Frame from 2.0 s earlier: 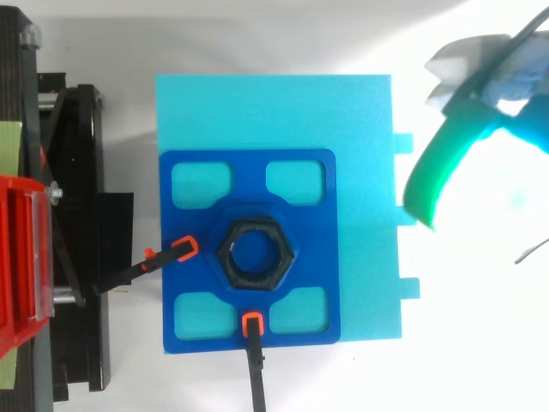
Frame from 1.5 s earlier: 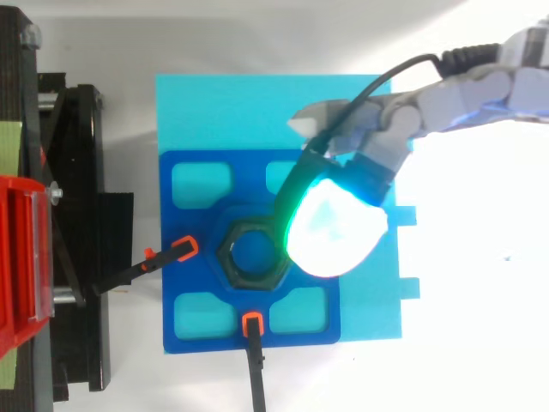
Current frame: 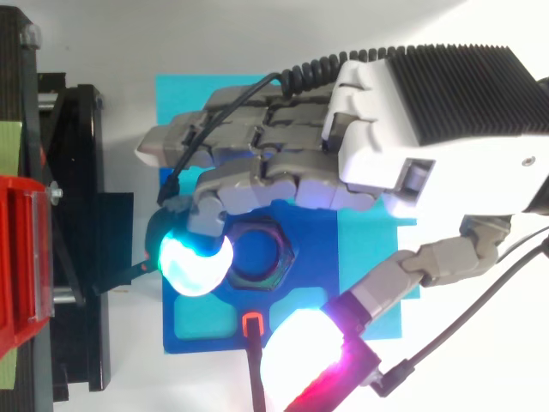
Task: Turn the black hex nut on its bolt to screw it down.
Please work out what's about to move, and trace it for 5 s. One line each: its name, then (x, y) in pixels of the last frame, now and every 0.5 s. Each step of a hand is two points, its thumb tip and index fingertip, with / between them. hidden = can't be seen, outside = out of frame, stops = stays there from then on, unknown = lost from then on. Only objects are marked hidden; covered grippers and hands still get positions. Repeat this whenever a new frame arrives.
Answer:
robot hand with glowing fingertips: (287, 378)/(194, 276) (257, 398)/(174, 307) (241, 403)/(167, 324) (244, 403)/(170, 324) (248, 400)/(176, 322) (252, 398)/(182, 319) (254, 391)/(188, 311) (256, 376)/(192, 296) (258, 358)/(197, 279) (267, 327)/(201, 252) (270, 306)/(201, 231)

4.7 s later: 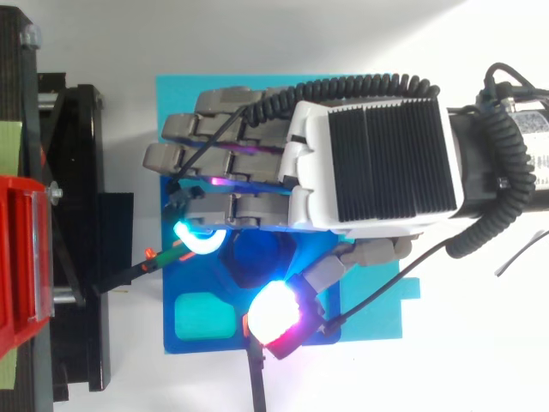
robot hand with glowing fingertips: (270, 315)/(203, 241) (269, 299)/(199, 225) (259, 298)/(183, 217) (251, 355)/(167, 273) (248, 392)/(166, 315) (243, 397)/(163, 322) (244, 396)/(165, 321) (252, 383)/(176, 310) (262, 366)/(189, 295) (271, 352)/(197, 279) (279, 339)/(205, 263)

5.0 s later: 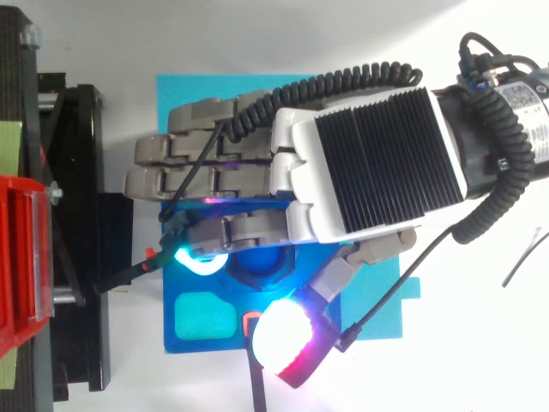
robot hand with glowing fingertips: (279, 339)/(205, 263) (287, 295)/(214, 217) (285, 299)/(203, 215) (267, 361)/(183, 265) (263, 388)/(180, 297) (267, 383)/(186, 295) (263, 380)/(182, 292) (263, 380)/(186, 295) (267, 381)/(193, 296) (269, 375)/(198, 289) (272, 361)/(199, 278)

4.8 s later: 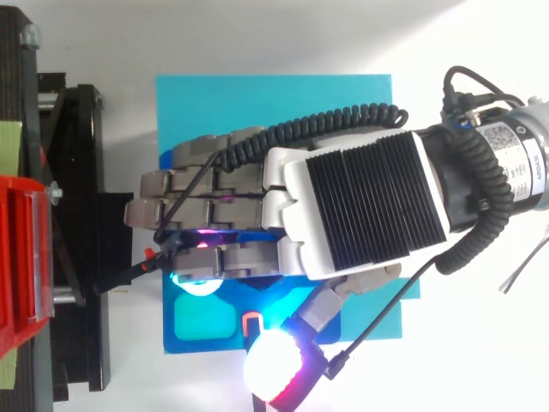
robot hand with glowing fingertips: (269, 368)/(199, 283) (277, 351)/(200, 270) (290, 320)/(210, 243) (301, 296)/(219, 219) (290, 331)/(202, 248) (269, 384)/(183, 297) (261, 389)/(182, 305) (260, 385)/(186, 302) (270, 369)/(193, 287) (279, 343)/(200, 265) (292, 306)/(211, 232)

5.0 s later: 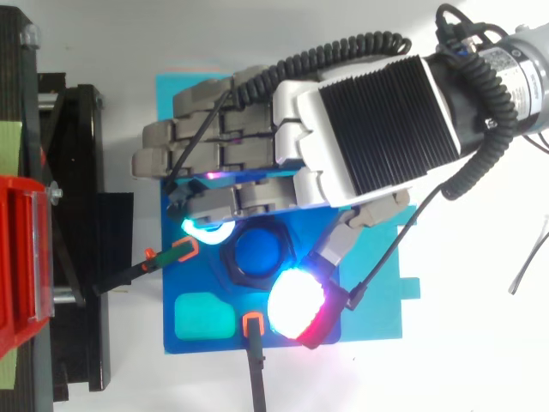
robot hand with glowing fingertips: (292, 306)/(211, 232) (311, 260)/(228, 189) (291, 300)/(202, 220) (259, 365)/(175, 282) (257, 394)/(177, 314) (262, 392)/(186, 313) (269, 377)/(192, 300) (275, 351)/(196, 276) (280, 324)/(200, 252) (297, 281)/(217, 213) (287, 324)/(194, 250)

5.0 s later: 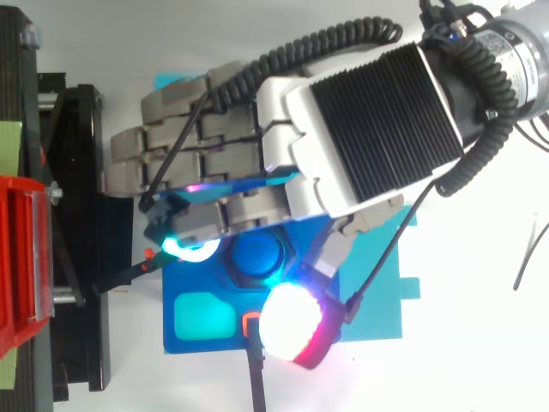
robot hand with glowing fingertips: (287, 324)/(194, 250) (267, 370)/(179, 293) (256, 388)/(174, 310) (258, 370)/(182, 293) (263, 355)/(187, 280) (269, 337)/(191, 263) (276, 323)/(194, 250) (284, 310)/(196, 238) (270, 358)/(185, 283) (268, 370)/(187, 296) (271, 364)/(191, 291)

